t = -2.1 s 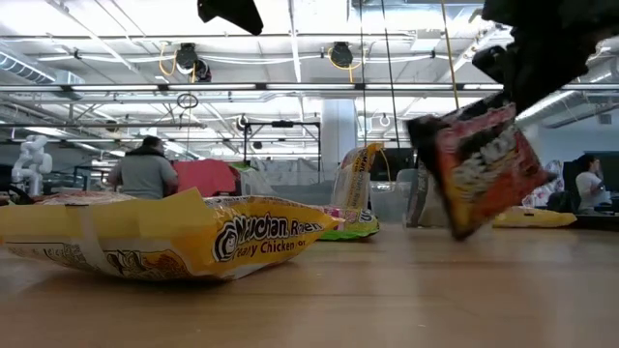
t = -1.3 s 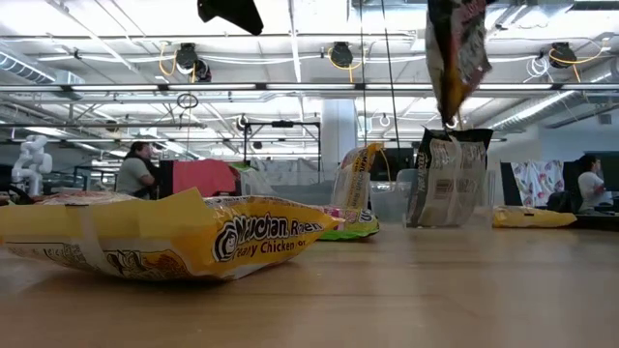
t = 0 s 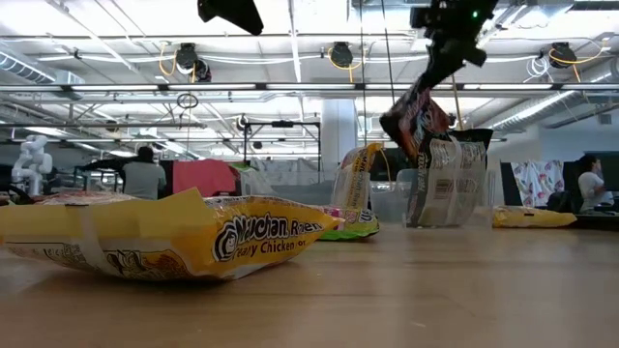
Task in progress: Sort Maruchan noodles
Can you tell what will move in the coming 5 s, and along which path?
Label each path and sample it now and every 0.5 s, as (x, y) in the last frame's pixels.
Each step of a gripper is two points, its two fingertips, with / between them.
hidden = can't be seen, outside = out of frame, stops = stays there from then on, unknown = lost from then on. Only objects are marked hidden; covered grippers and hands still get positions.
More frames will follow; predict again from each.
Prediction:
black and red ramen packet: (416, 126) (411, 157) stops
robot's left gripper: (260, 34)/(261, 30) (260, 34)/(260, 30) (262, 48)/(264, 45) (290, 51)/(291, 50) (298, 44)/(298, 44) (336, 55)/(338, 55) (389, 96)/(393, 94) (406, 91)/(411, 88) (428, 101)/(433, 98) (423, 103)/(429, 102) (423, 98)/(429, 95)
robot's right gripper: (424, 91)/(424, 91) (438, 125)/(438, 125) (443, 129)/(443, 129) (443, 128)/(443, 128) (442, 128)/(442, 128) (442, 128)/(442, 128) (441, 128)/(441, 128) (440, 127)/(440, 127) (436, 126)/(436, 126) stops

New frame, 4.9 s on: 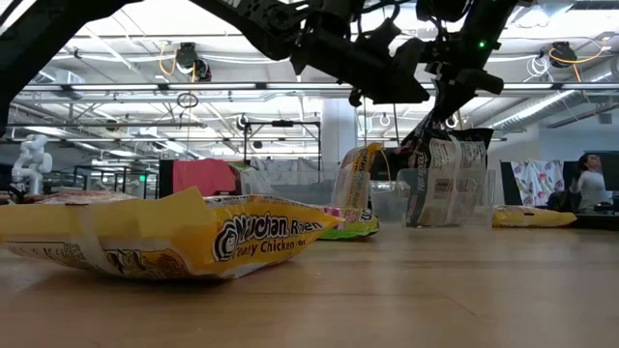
black and red ramen packet: (409, 159) (409, 159) (409, 159) (409, 159) (409, 159) (409, 159) (409, 159) (409, 159) (410, 159) (436, 171) (452, 175)
robot's left gripper: (423, 98)/(429, 95) (430, 86)/(435, 83) (432, 114)/(437, 113) (435, 99)/(441, 100) (418, 113)/(424, 114) (427, 110)/(433, 109) (425, 110)/(430, 108) (431, 113)/(436, 112) (432, 117)/(432, 117) (431, 135)/(431, 135) (439, 146)/(439, 146)
robot's right gripper: (435, 125)/(435, 125) (435, 125)/(435, 125) (434, 125)/(434, 125) (434, 125)/(434, 125) (434, 125)/(434, 125) (434, 125)/(434, 125) (434, 125)/(434, 125) (434, 125)/(434, 125) (433, 124)/(433, 124) (434, 111)/(434, 111) (437, 101)/(437, 101)

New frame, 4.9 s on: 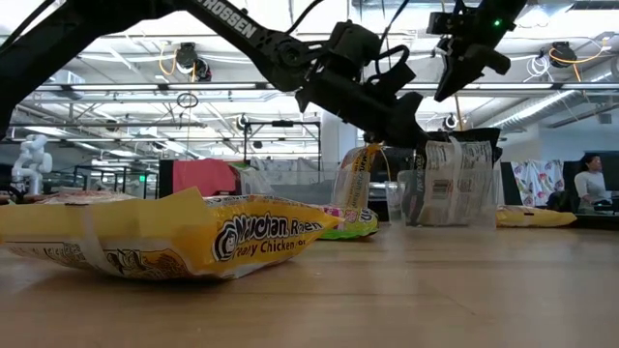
robot's left gripper: (436, 146)/(436, 146) (437, 139)/(437, 139) (432, 132)/(432, 132) (435, 131)/(436, 131) (437, 130)/(440, 128) (426, 89)/(429, 86) (358, 72)/(359, 69) (260, 35)/(259, 29) outside outside (109, 39)/(105, 25)
robot's right gripper: (437, 101)/(437, 101) (440, 103)/(440, 103) (443, 104)/(443, 104) (443, 104)/(443, 104) (443, 104)/(443, 104) (443, 101)/(443, 101) (459, 87)/(459, 87) (473, 82)/(473, 82) (443, 59)/(443, 59) (429, 26)/(429, 26) (426, 22)/(426, 22)

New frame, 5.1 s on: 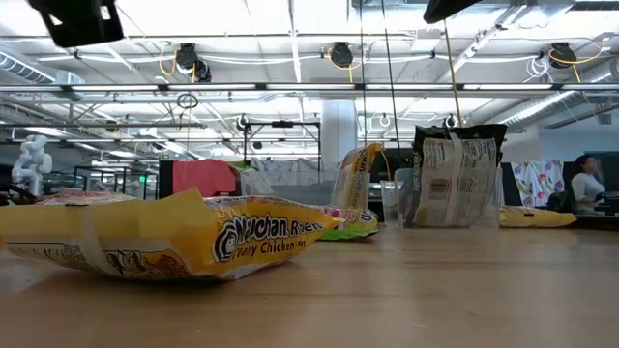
yellow creamy chicken ramen packet: (155, 235) (155, 235) (155, 235) (155, 235) (155, 235) (151, 235) (140, 234) (173, 232) (206, 231) (272, 181) (317, 149)
robot's left gripper: (92, 31)/(85, 14) (65, 6)/outside (100, 21)/outside (12, 133)/outside (17, 186)/outside (0, 222)/outside (8, 275)/outside (90, 267)/(78, 272) (97, 290)/(97, 290) (189, 159)/(189, 159) (282, 95)/(282, 95)

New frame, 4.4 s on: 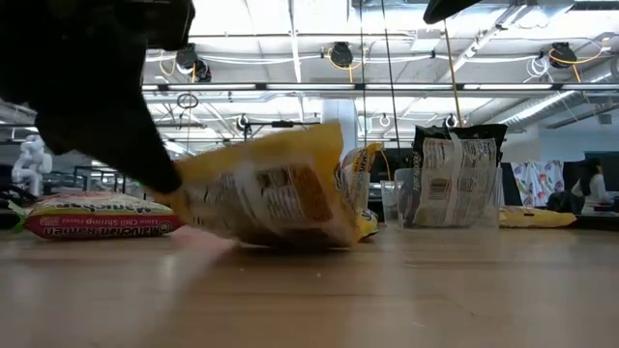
yellow creamy chicken ramen packet: (263, 188) (308, 155) (352, 123) (364, 100) (327, 92) (316, 100) (318, 99) (321, 90) (324, 88) (314, 91) (311, 90)
green ramen packet: (327, 223) (333, 223) (339, 222) stops
robot's left gripper: (169, 180)/(169, 180) (264, 104)/(264, 104) (317, 91)/(317, 91) (341, 18)/(341, 18) (315, 39)/(315, 39) (312, 62)/(312, 62) (315, 56)/(315, 56) (319, 43)/(319, 43) stops
robot's right gripper: (426, 22)/(426, 22) (426, 22)/(426, 22) (426, 22)/(426, 22) (426, 22)/(426, 22) (416, 20)/(416, 20) (405, 16)/(405, 16) (387, 29)/(382, 27) (369, 52)/(364, 49) (358, 51)/(354, 47) (361, 69)/(359, 66) (357, 74)/(357, 74)

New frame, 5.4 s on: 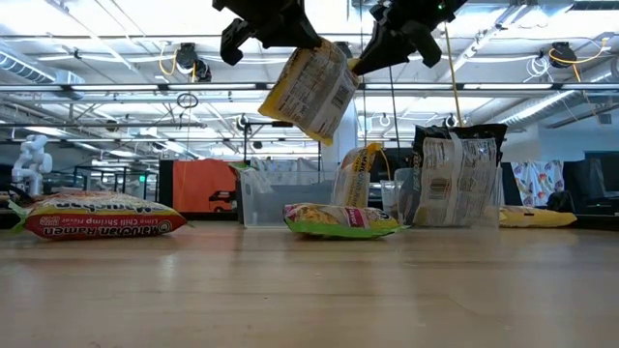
yellow creamy chicken ramen packet: (312, 90) (322, 98) (339, 107) (332, 121) (327, 134) (328, 148) (328, 158) (328, 172) (332, 183) (341, 183) (341, 183)
clear plastic bin: (311, 199) (311, 199) (311, 199) (311, 199) (311, 199) (311, 199) (311, 199) (311, 199) (315, 199) (324, 199) (325, 199)
yellow ramen packet: (355, 184) (355, 184) (355, 184) (355, 184) (355, 184) (355, 184) (355, 184) (356, 184) (361, 183) (370, 182) (371, 182)
green ramen packet: (342, 221) (342, 221) (342, 221) (342, 221) (342, 221) (342, 221) (342, 221) (342, 221) (338, 221) (331, 221) (330, 221)
robot's left gripper: (319, 42)/(319, 42) (317, 64)/(317, 64) (333, 94)/(333, 94) (344, 85)/(344, 85) (337, 105)/(337, 105) (342, 110)/(342, 110) (342, 120)/(342, 120) (342, 126)/(342, 126) (349, 145)/(349, 145) (355, 142)/(355, 142) (354, 142)/(356, 141)
robot's right gripper: (353, 72)/(353, 72) (347, 70)/(347, 70) (339, 68)/(339, 68) (322, 96)/(322, 96) (323, 104)/(323, 104) (325, 107)/(325, 107) (328, 112)/(328, 112) (334, 125)/(334, 125) stops

